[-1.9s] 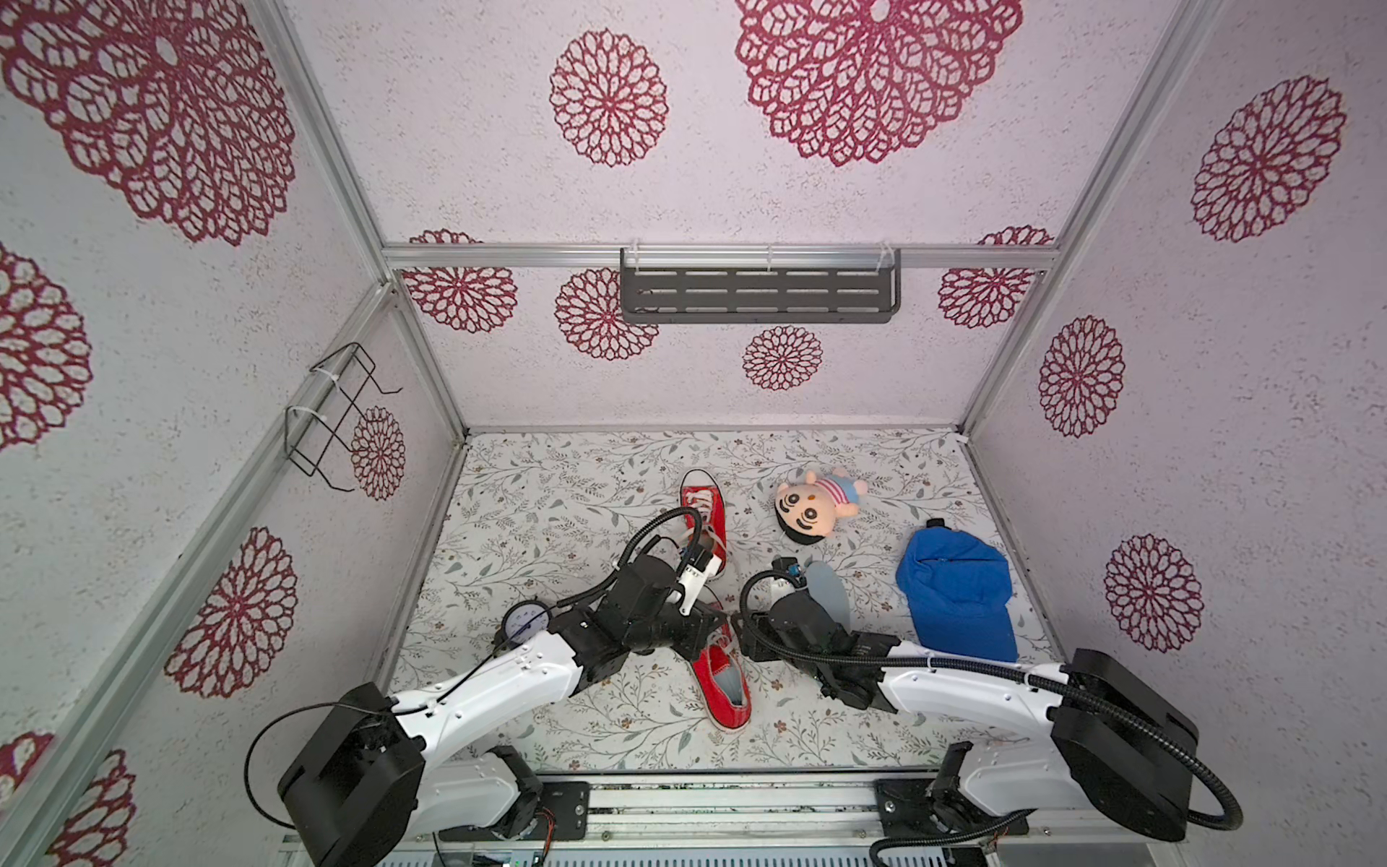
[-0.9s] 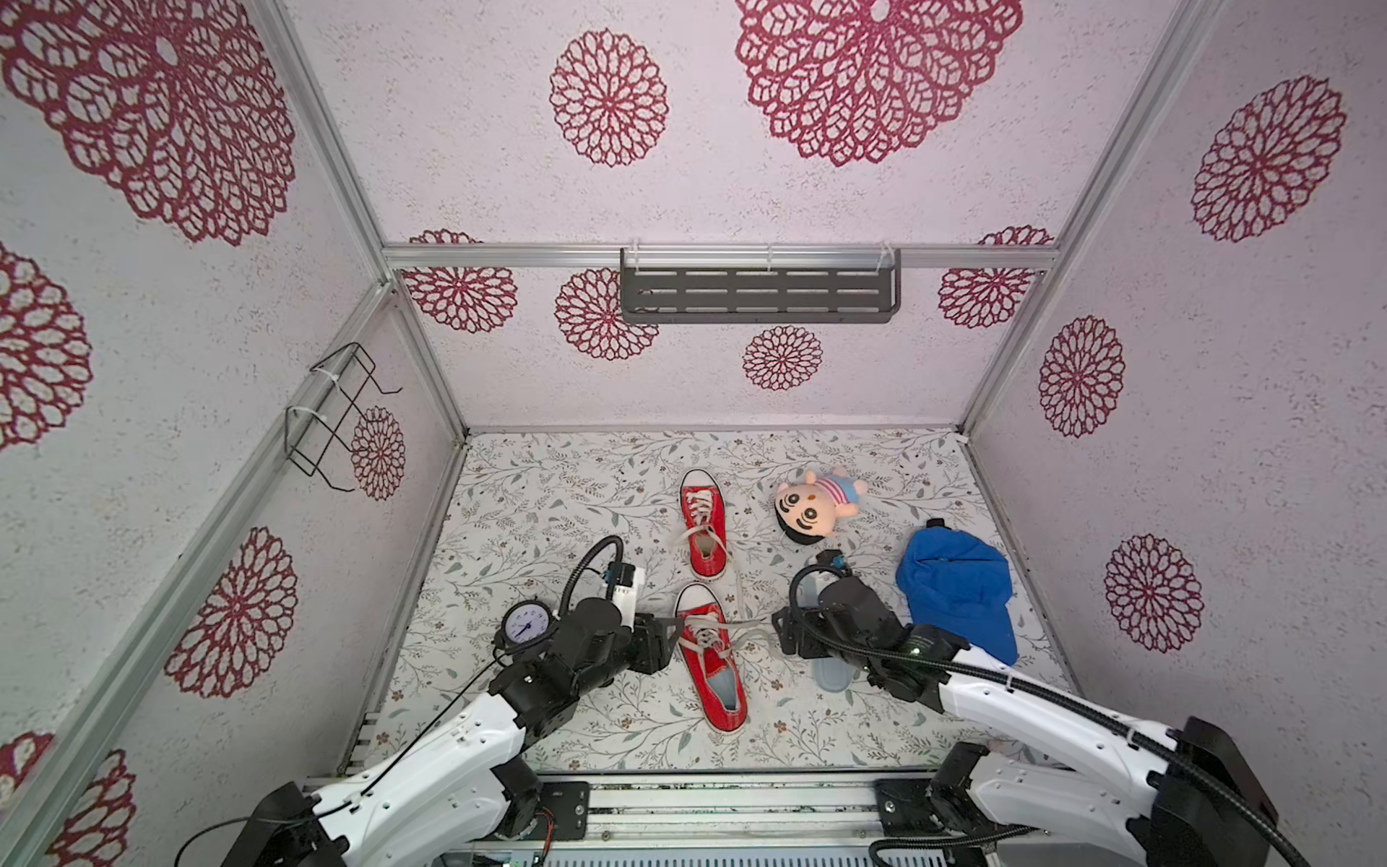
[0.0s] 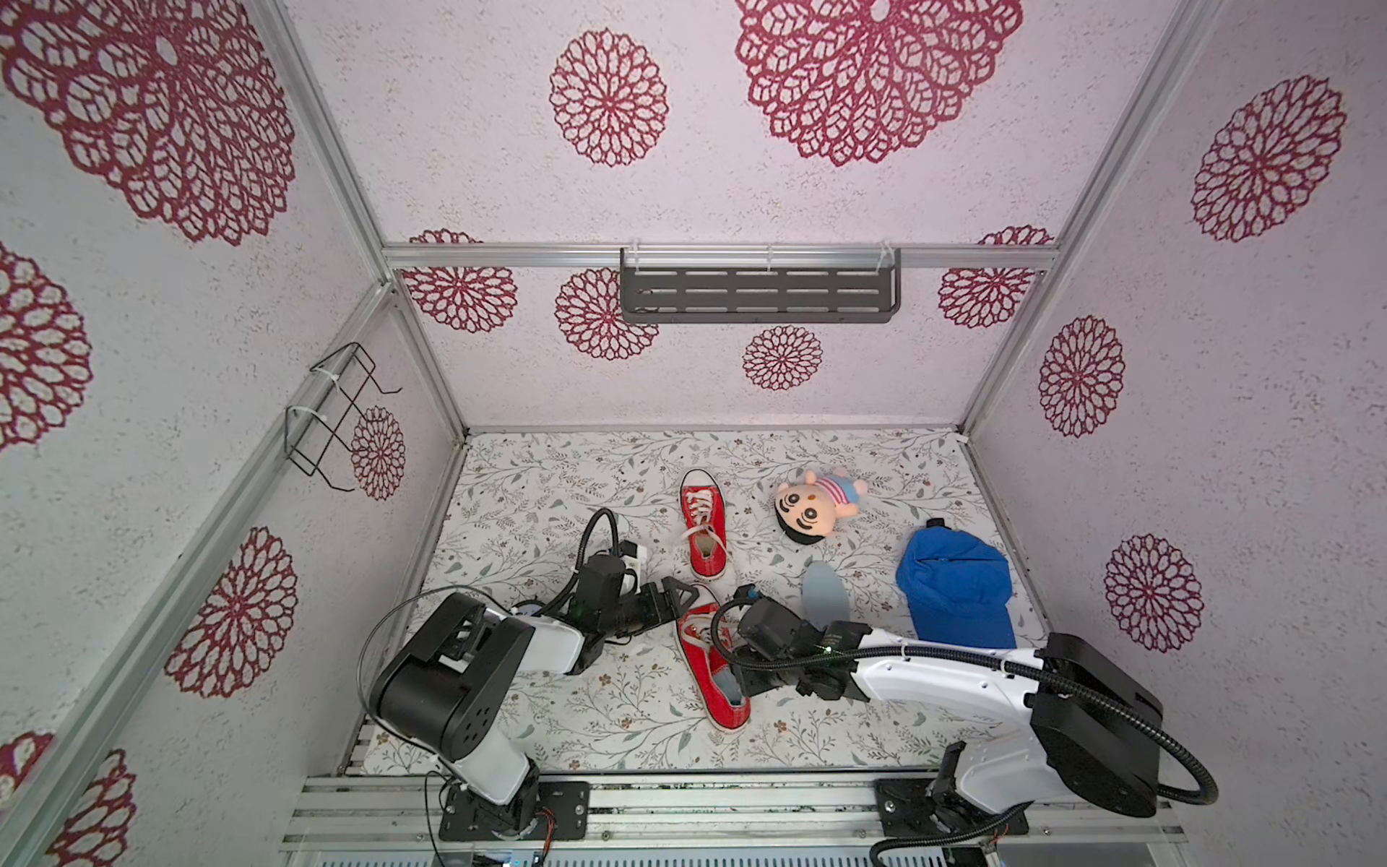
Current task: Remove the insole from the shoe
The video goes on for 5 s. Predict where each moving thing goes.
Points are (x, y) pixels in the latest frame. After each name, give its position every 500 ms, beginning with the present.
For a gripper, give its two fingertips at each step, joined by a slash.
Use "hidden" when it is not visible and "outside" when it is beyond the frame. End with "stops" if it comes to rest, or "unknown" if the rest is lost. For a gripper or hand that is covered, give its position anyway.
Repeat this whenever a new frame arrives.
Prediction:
red canvas sneaker: (711, 657) (715, 655) (717, 649) (714, 646) (713, 646) (713, 644) (710, 634) (702, 624) (688, 624) (674, 626) (674, 626)
blue-gray insole: (713, 659) (718, 658) (724, 653) hidden (722, 650) (722, 649) (719, 641) (713, 632) (699, 634) (685, 637) (685, 637)
robot's left gripper: (666, 608)/(696, 594) (694, 590)/(704, 586) (704, 570)/(712, 573) (699, 571)/(709, 577) (697, 572)/(707, 578) (699, 571)/(708, 578) (693, 571)/(704, 577) (683, 548)/(696, 555) (662, 557)/(675, 565) stops
robot's right gripper: (732, 668)/(744, 665) (736, 670)/(747, 667) (745, 663)/(770, 655) (728, 697)/(732, 695) (731, 679)/(740, 676) (726, 675)/(738, 672) (725, 671)/(727, 671) (730, 644)/(732, 644) (773, 657)/(778, 657) (694, 663)/(705, 659) (696, 670)/(705, 666)

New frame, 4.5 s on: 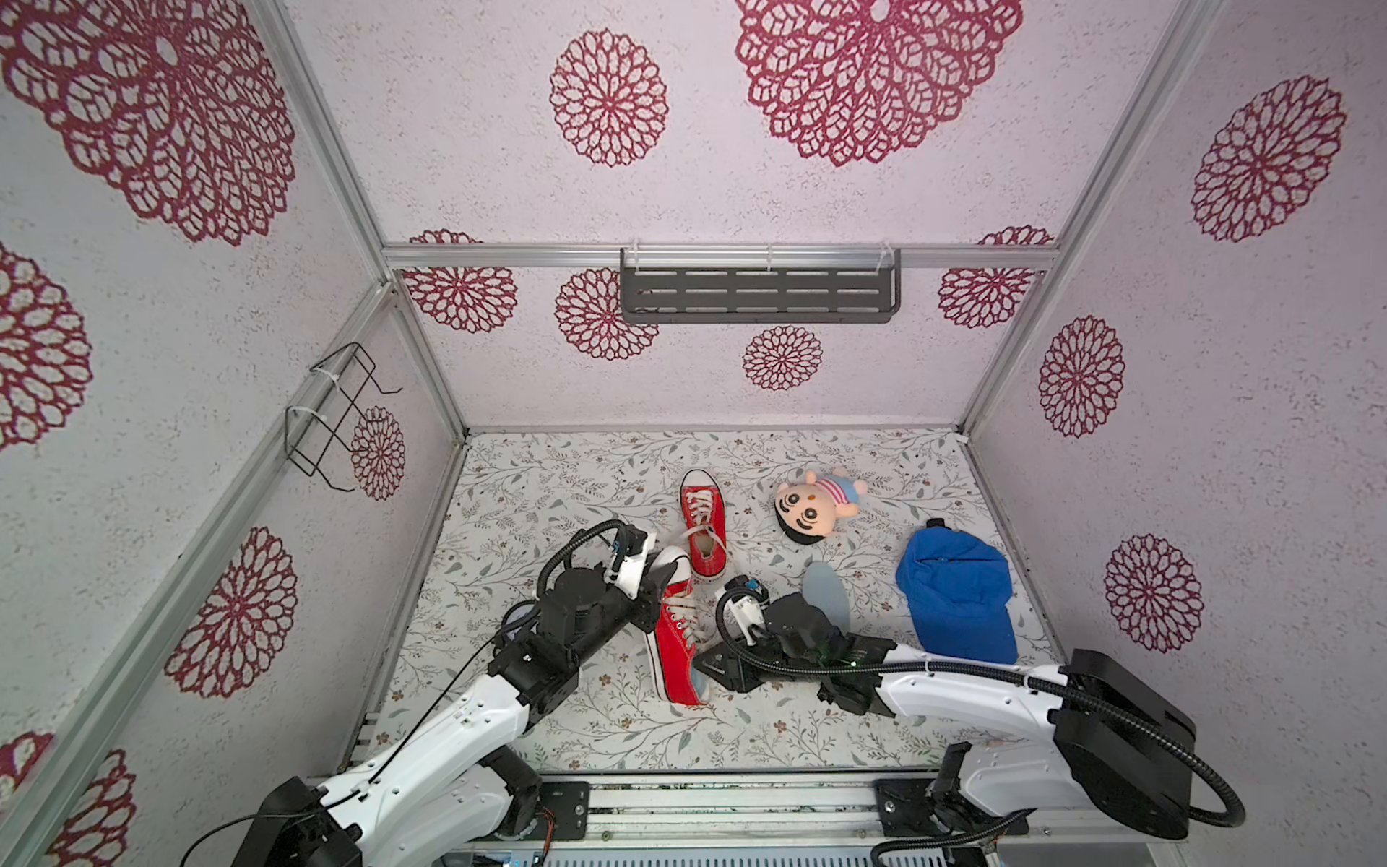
red canvas sneaker: (674, 626) (674, 626) (674, 626) (672, 626) (651, 624) (648, 622) (643, 610) (635, 591) (642, 556) (641, 539) (639, 538)
blue-gray insole: (685, 637) (685, 637) (685, 637) (685, 635) (669, 639) (665, 637) (700, 624) (757, 603) (791, 594) (777, 598) (780, 620)
robot's left gripper: (662, 558)/(675, 566) (663, 558)/(676, 566) (663, 558)/(676, 566) (651, 556)/(665, 563) (634, 548)/(647, 554) (636, 548)/(649, 555) (632, 547)/(646, 553) (603, 528)/(616, 531) (628, 488)/(638, 489) (630, 470)/(649, 468) (583, 425)/(621, 425)
robot's right gripper: (694, 663)/(705, 659) (696, 670)/(705, 666) (690, 665)/(700, 662) (703, 660)/(705, 659) (760, 690)/(769, 688) (693, 678)/(712, 676) (690, 679)/(692, 679) (778, 706)/(780, 706) (817, 652)/(819, 652) (804, 656)/(806, 657) (798, 688)/(800, 689)

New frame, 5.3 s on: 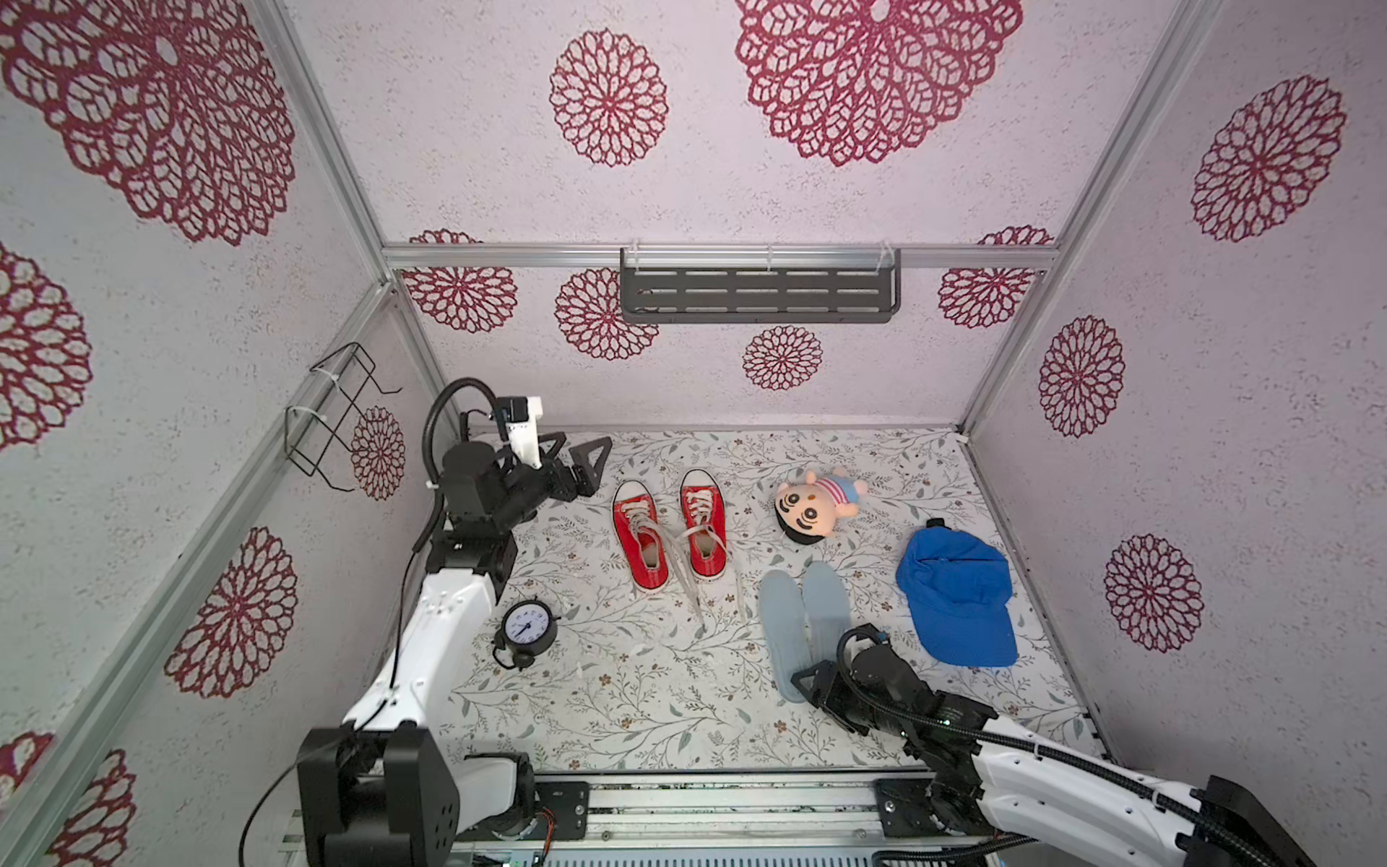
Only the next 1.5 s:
robot's left gripper: (562, 435)/(606, 440) (500, 524)/(556, 515) (463, 590)/(520, 565) (475, 565)/(529, 549)
robot's right gripper: (792, 680)/(812, 695) (808, 612)/(854, 626) (896, 563)/(951, 577) (885, 553)/(939, 558)

